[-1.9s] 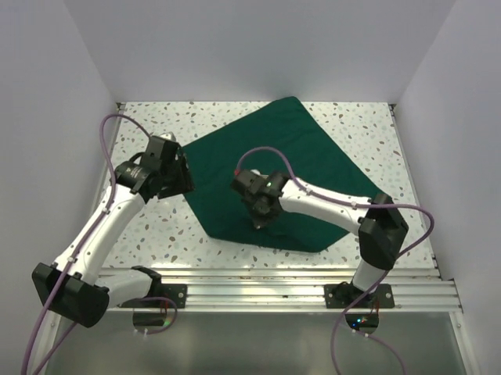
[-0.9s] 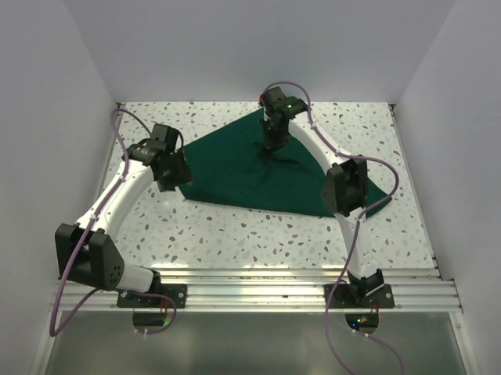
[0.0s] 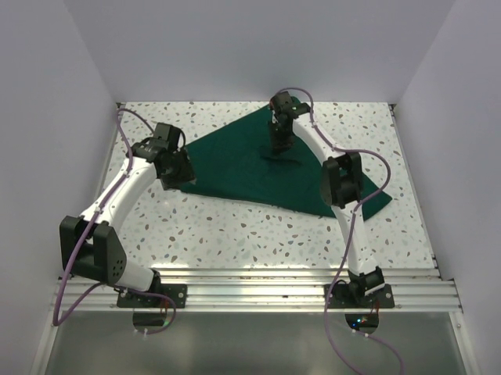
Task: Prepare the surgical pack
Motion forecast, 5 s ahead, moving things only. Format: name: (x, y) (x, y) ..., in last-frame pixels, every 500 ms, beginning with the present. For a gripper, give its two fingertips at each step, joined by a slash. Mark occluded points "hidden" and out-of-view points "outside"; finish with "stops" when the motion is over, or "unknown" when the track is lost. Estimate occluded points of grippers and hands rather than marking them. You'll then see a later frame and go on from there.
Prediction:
robot's left gripper: (180, 187)/(194, 182) (183, 187)/(196, 183) (193, 185)/(201, 182) (194, 183)/(202, 180) (195, 189)/(203, 186) (194, 189)/(202, 186) (195, 183)/(204, 179) (180, 170)/(196, 163) (165, 165)/(182, 157) (158, 157)/(174, 151) (168, 154)/(179, 150)
robot's right gripper: (273, 153)/(277, 153) (273, 149)/(284, 149) (272, 152)/(275, 152) (267, 146)/(282, 145) (270, 145)/(276, 144) (275, 138)/(275, 138) (276, 137)/(276, 137) (271, 130)/(292, 132) (288, 140)/(311, 146) (303, 158)/(327, 165) (306, 156)/(329, 163)

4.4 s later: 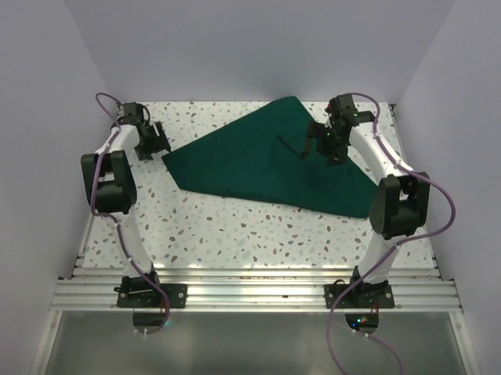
dark green surgical drape: (279, 162) (279, 162) (278, 162) (275, 162) (280, 162) (288, 161) (293, 160) stops
robot's left gripper: (154, 158)/(171, 151) (167, 154)/(179, 149) (174, 157)/(174, 157) (168, 169)/(168, 169) (191, 156)/(191, 156) (245, 138)/(245, 138) (282, 155)/(282, 155) (296, 155)/(296, 155) (297, 162)/(301, 160) (281, 151)/(293, 149) (267, 167)/(268, 167)
robot's right gripper: (301, 158)/(324, 165) (306, 156)/(329, 164) (306, 164)/(330, 172) (337, 163)/(359, 174) (332, 181)/(338, 185) (327, 193)/(327, 193) (327, 195)/(327, 195) (327, 195)/(327, 195) (327, 195)/(327, 195) (330, 192)/(332, 193) (361, 170)/(377, 181)

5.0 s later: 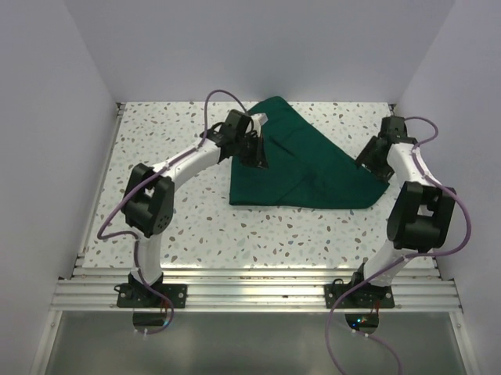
dark green surgical drape: (294, 160) (294, 160) (293, 160) (291, 160) (284, 158) (275, 155) (270, 154) (266, 154) (263, 154) (259, 155) (258, 155)
robot's left gripper: (267, 166)/(268, 166) (267, 168)/(269, 168) (252, 165)/(258, 165) (242, 166)/(250, 165) (212, 171)/(220, 169) (214, 178)/(221, 176) (218, 181)/(225, 178) (220, 183)/(227, 180) (221, 183)/(228, 180) (221, 184)/(228, 181) (207, 178)/(218, 174)
robot's right gripper: (359, 168)/(375, 180) (384, 185)/(396, 196) (378, 178)/(388, 187) (378, 183)/(378, 183) (341, 145)/(341, 145) (282, 136)/(282, 136) (253, 143)/(253, 143) (239, 153)/(239, 153) (234, 167)/(234, 167) (226, 169)/(226, 169) (215, 170)/(226, 173)

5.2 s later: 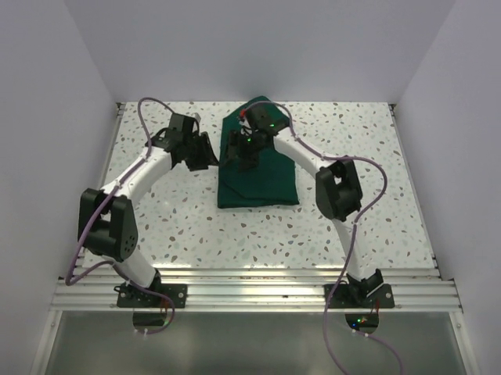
dark green surgical drape: (258, 155) (258, 155) (258, 155) (258, 155) (258, 155) (258, 163) (258, 173) stops
robot's left gripper: (209, 167)/(218, 164) (234, 157)/(237, 156) (248, 157)/(248, 157) (235, 156)/(235, 156) (231, 146)/(232, 146) (227, 162)/(227, 162) (218, 176)/(222, 174) (215, 136)/(227, 132) (212, 143)/(225, 139) (227, 135)/(228, 135) (227, 127)/(227, 127)
robot's right gripper: (223, 166)/(238, 170) (279, 147)/(285, 150) (278, 160)/(278, 160) (287, 161)/(287, 161) (279, 147)/(279, 147) (279, 165)/(279, 165) (285, 178)/(286, 179) (280, 121)/(294, 128) (280, 136)/(293, 142) (275, 135)/(281, 139) (278, 135)/(278, 135)

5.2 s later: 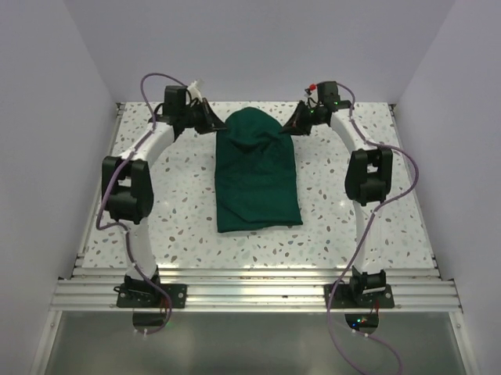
dark green surgical drape: (258, 172) (258, 191) (259, 206) (260, 214) (261, 217) (261, 217) (261, 218) (261, 219) (261, 223) (261, 228) (261, 229)
robot's left gripper: (227, 126)/(227, 126) (227, 161)/(227, 161) (225, 196)/(225, 196) (216, 224)/(221, 222) (216, 192)/(228, 191) (218, 189)/(230, 187) (216, 187)/(227, 186) (211, 190)/(222, 188) (209, 198)/(219, 195) (208, 201)/(218, 197) (207, 203)/(218, 200)
robot's right gripper: (280, 133)/(280, 133) (284, 169)/(284, 169) (292, 198)/(292, 198) (295, 222)/(299, 224) (282, 178)/(298, 184) (260, 187)/(275, 191) (262, 194)/(266, 195) (261, 223)/(261, 223) (268, 260)/(268, 260) (252, 245)/(266, 240) (261, 198)/(281, 194)

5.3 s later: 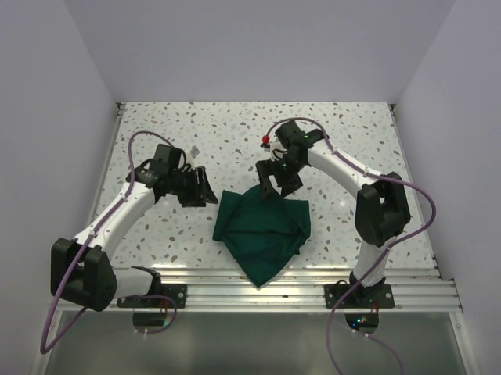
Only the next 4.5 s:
dark green surgical drape: (261, 230) (261, 232) (261, 234) (261, 234) (261, 234) (258, 234) (248, 225) (235, 214) stops
robot's left gripper: (206, 204)/(217, 201) (206, 207)/(217, 204) (206, 213)/(216, 209) (210, 228)/(221, 222) (206, 224)/(209, 223) (211, 209)/(222, 208) (213, 192)/(228, 194) (233, 201)/(249, 210) (235, 214)/(248, 227) (229, 218)/(238, 227)
robot's right gripper: (262, 202)/(280, 199) (261, 239)/(262, 239) (271, 282)/(287, 274) (271, 218)/(288, 218) (310, 228)/(312, 228) (302, 243)/(306, 244) (268, 192)/(271, 194) (294, 185)/(311, 197) (302, 204)/(323, 216) (303, 208)/(324, 220)

